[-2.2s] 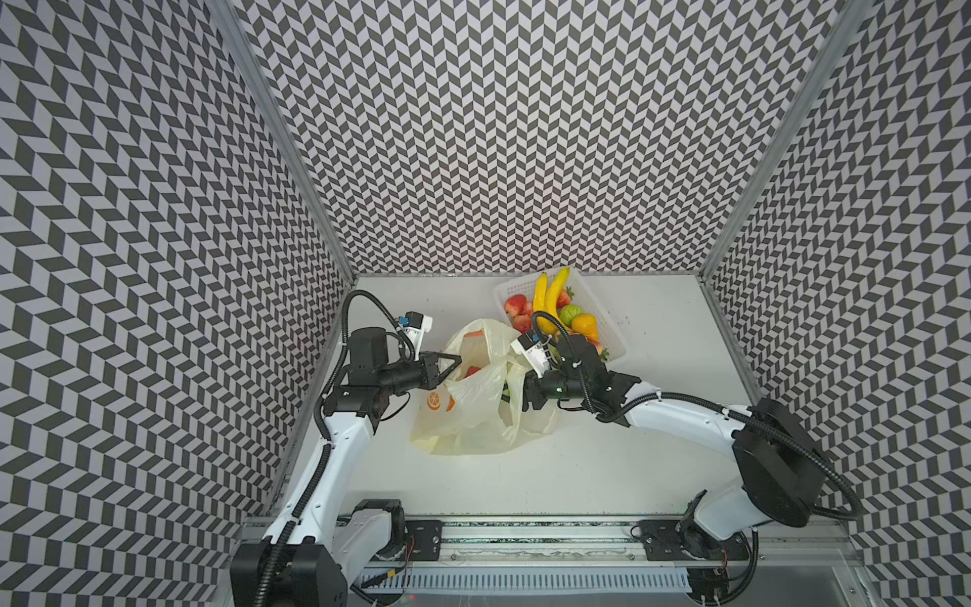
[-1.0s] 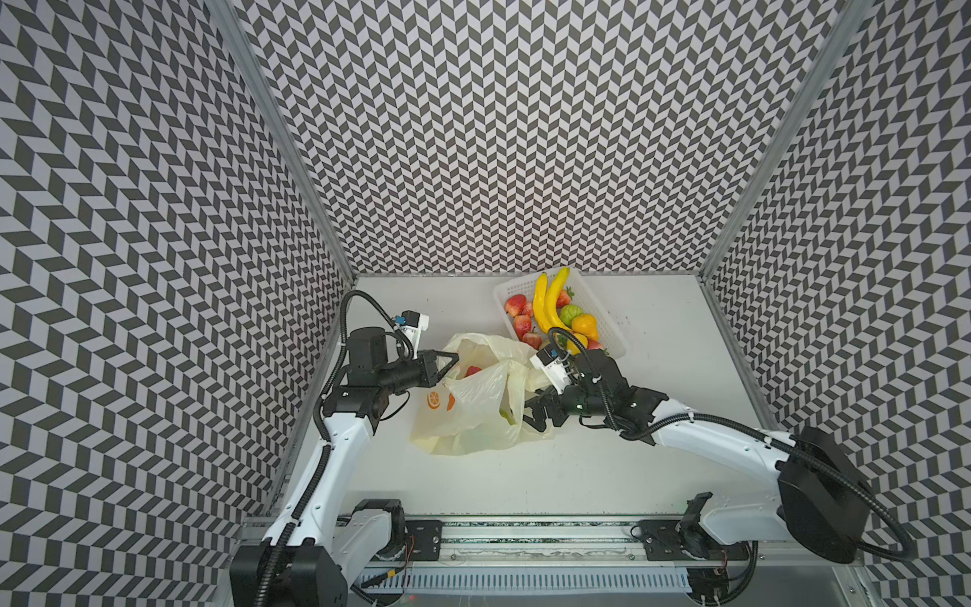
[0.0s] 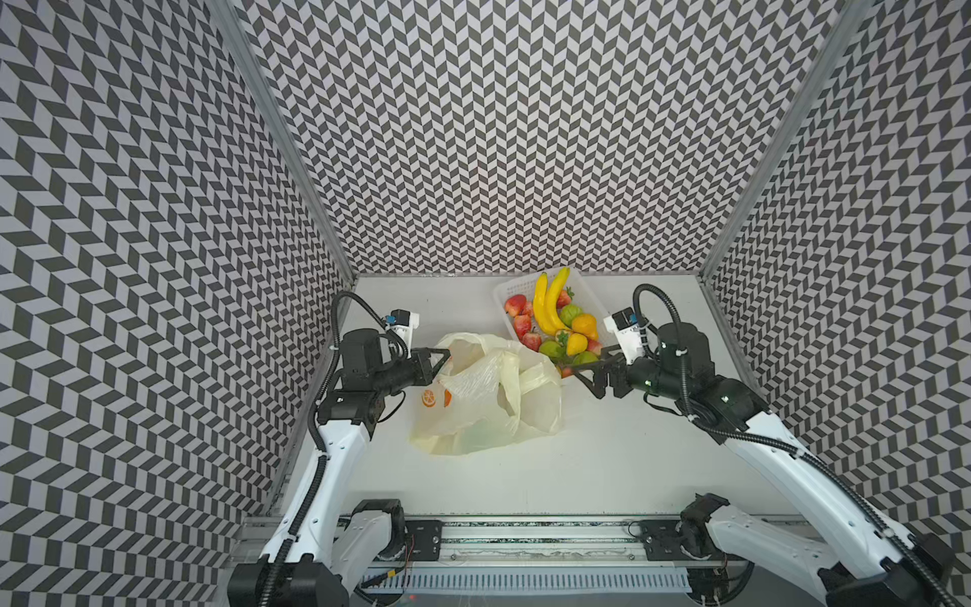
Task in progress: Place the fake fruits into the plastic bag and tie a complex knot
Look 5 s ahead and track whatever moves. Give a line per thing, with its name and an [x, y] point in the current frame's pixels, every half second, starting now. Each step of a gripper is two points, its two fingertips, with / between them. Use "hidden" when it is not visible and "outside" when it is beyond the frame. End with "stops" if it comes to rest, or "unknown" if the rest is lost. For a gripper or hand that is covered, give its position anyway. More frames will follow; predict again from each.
yellow lemon: [577, 344] [577, 344] [577, 344] [577, 344] [577, 344] [577, 341] [581, 331] [584, 343] [583, 371] [573, 391] [561, 372]
leafy green sprig: [564, 358] [564, 358] [564, 358] [564, 358] [564, 358] [565, 357] [570, 349] [569, 364] [563, 397] [555, 417] [540, 393]
robot's right gripper: [572, 369]/[599, 353] [574, 341]/[605, 337] [568, 345]/[595, 342] [565, 344]/[588, 342] [563, 347]/[580, 345] [565, 341]/[580, 339] [570, 328]/[585, 326] [593, 328]/[610, 327] [571, 373]/[588, 368] [561, 404]/[578, 401] [545, 373]/[563, 372]

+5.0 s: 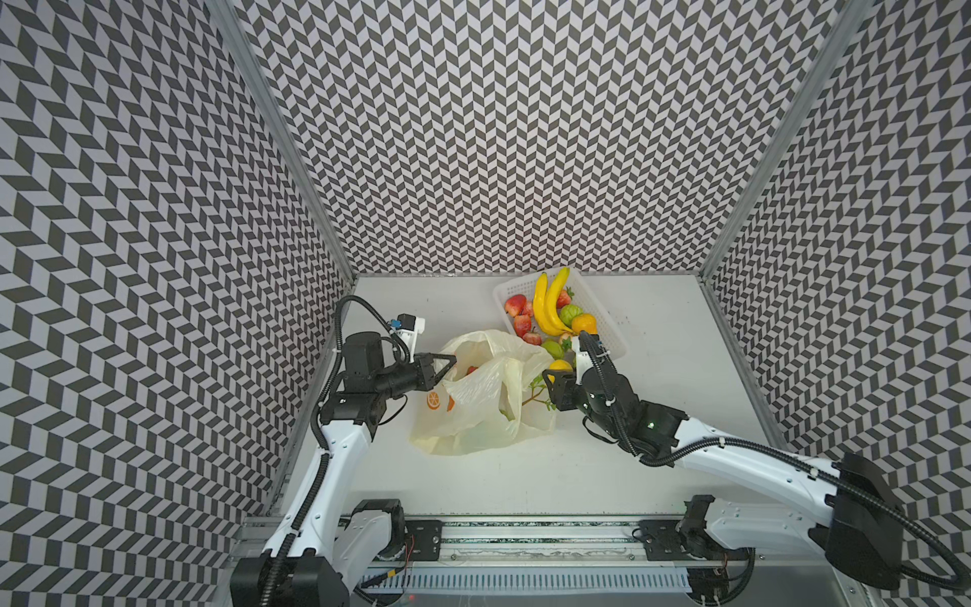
yellow lemon: [560, 370] [533, 375] [525, 395] hidden [517, 419] stops
leafy green sprig: [539, 392] [508, 411] [502, 422] hidden [502, 423] [504, 422] [506, 420] [506, 412] stops
robot's left gripper: [455, 359]/[455, 359] [459, 360]/[459, 360] [459, 360]/[459, 360] [458, 361]/[459, 361] [458, 362]/[459, 362] [456, 359]/[457, 359] [456, 356]/[457, 356] [447, 349]/[447, 349] [436, 352]/[436, 352] stops
robot's right gripper: [544, 372]/[562, 370] [511, 377]/[530, 372] [499, 392]/[517, 385] [475, 380]/[499, 371] [473, 380]/[502, 367] [484, 384]/[514, 371] [516, 403]/[545, 388] [541, 385]/[573, 369] [566, 346]/[599, 336] [570, 332]/[600, 326] [569, 327]/[597, 323]

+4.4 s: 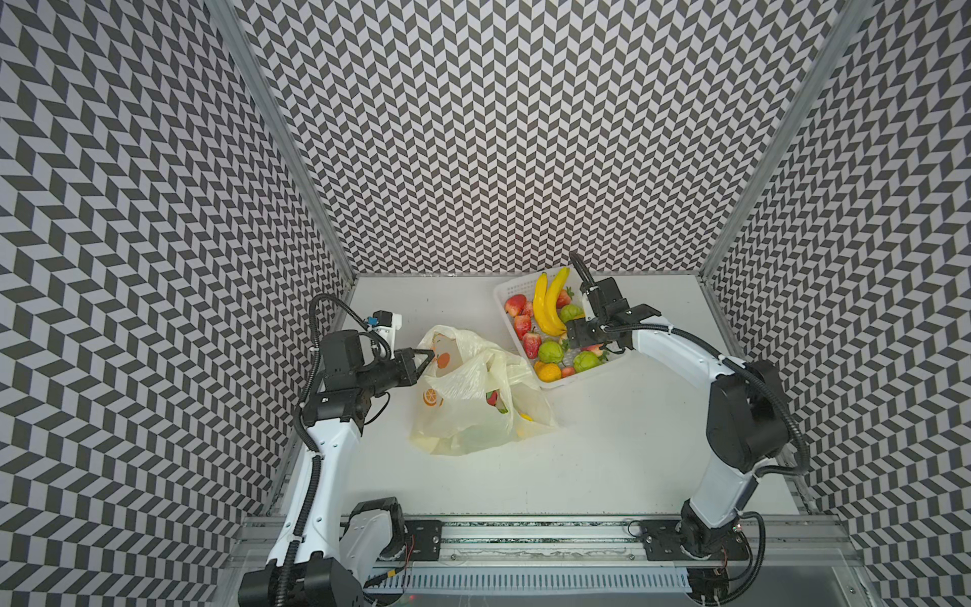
orange-yellow fruit: hidden hidden hidden hidden hidden [588, 345] [552, 406] [540, 405] [534, 404] hidden hidden
robot's left gripper: [433, 353]/[433, 353] [434, 354]/[435, 353] [436, 355]/[437, 355] [437, 355]/[437, 355] [439, 354]/[439, 354] [443, 355]/[443, 355] [446, 360]/[446, 360] stops
robot's right gripper: [569, 334]/[600, 328] [569, 325]/[597, 321] [572, 326]/[592, 323] [578, 321]/[597, 319] [584, 315]/[603, 314] [574, 350]/[589, 346] [538, 414]/[548, 407] [530, 409]/[544, 404] [509, 399]/[524, 395] [476, 389]/[492, 383] [471, 389]/[493, 379]

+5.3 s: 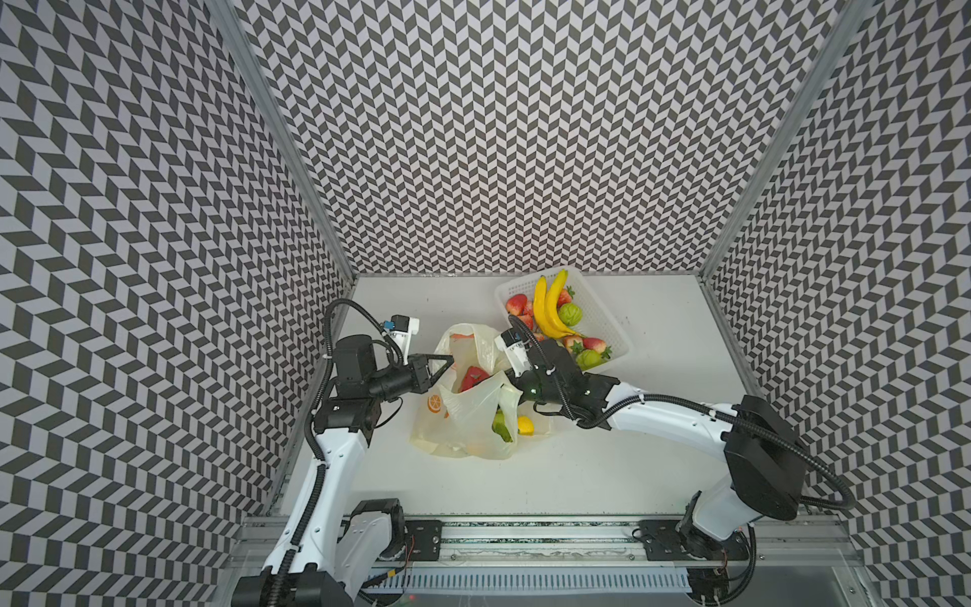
robot's right gripper: [473, 387]/[494, 377] [474, 385]/[496, 375] [485, 391]/[509, 379] [507, 398]/[534, 385] [518, 397]/[546, 381] [531, 405]/[557, 386] [553, 381]/[583, 364] [564, 358]/[595, 347] [552, 351]/[578, 343] [542, 354]/[566, 346] [539, 358]/[560, 351]

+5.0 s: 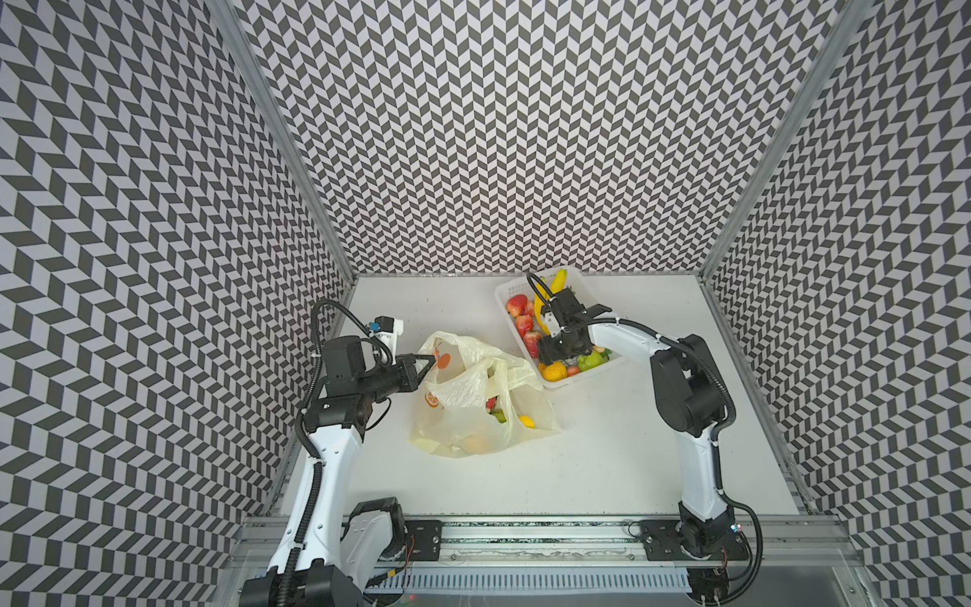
green fruit: hidden hidden hidden hidden [572, 340] [552, 374] [531, 398] [526, 414] [525, 429] [532, 409] [527, 395]
robot's right gripper: [539, 358]/[560, 351] [538, 351]/[561, 343] [541, 348]/[557, 342] [551, 331]/[568, 327] [559, 337]/[575, 333] [533, 402]/[546, 395] [522, 404]/[536, 396] [515, 417]/[529, 407] [514, 428]/[527, 419] [530, 405]/[543, 398] [511, 389]/[525, 381]

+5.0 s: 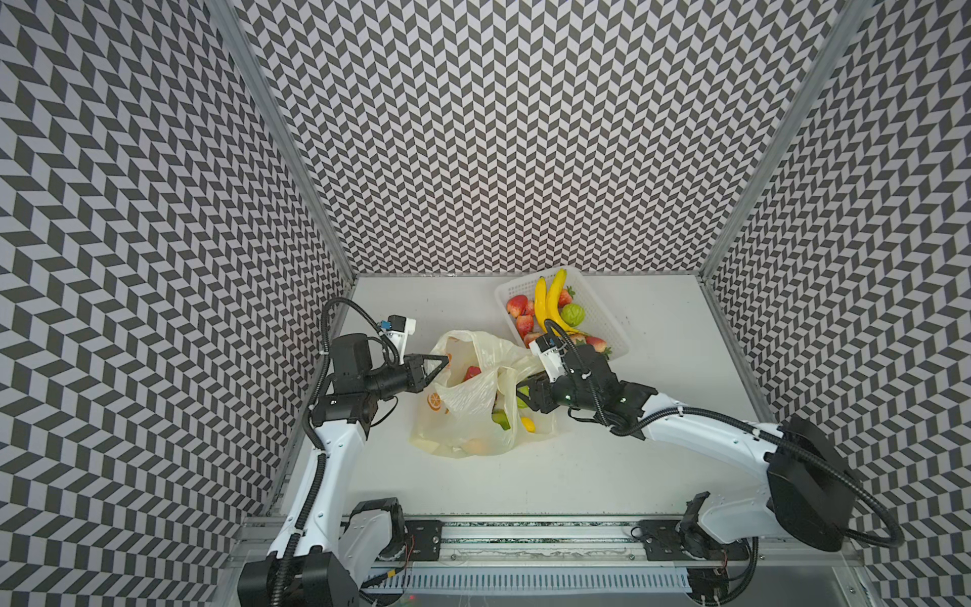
green fruit: [526, 395] hidden [496, 422] [499, 418] [499, 417] [499, 416] [499, 416] [499, 417] [501, 423] [507, 442] [520, 445]
leafy green sprig: [501, 420] [501, 426] [502, 431] [502, 430] [502, 429] [502, 429] [502, 429] [502, 429] [503, 434] [507, 448] [522, 451]
robot's left gripper: [448, 359]/[448, 359] [450, 359]/[450, 359] [450, 358]/[450, 358] [450, 357]/[450, 357] [450, 357]/[450, 357] [450, 356]/[450, 356] [450, 356]/[450, 356] [450, 356]/[450, 356] [446, 355]/[454, 355] [439, 331]/[454, 337] [489, 348]/[509, 369]
robot's right gripper: [511, 389]/[525, 381] [471, 393]/[487, 380] [474, 391]/[493, 375] [505, 399]/[522, 378] [537, 395]/[553, 362] [530, 399]/[535, 362] [516, 393]/[518, 364] [513, 375]/[514, 373] [516, 373]/[516, 371] [522, 361]/[523, 359] [525, 339]/[526, 338]

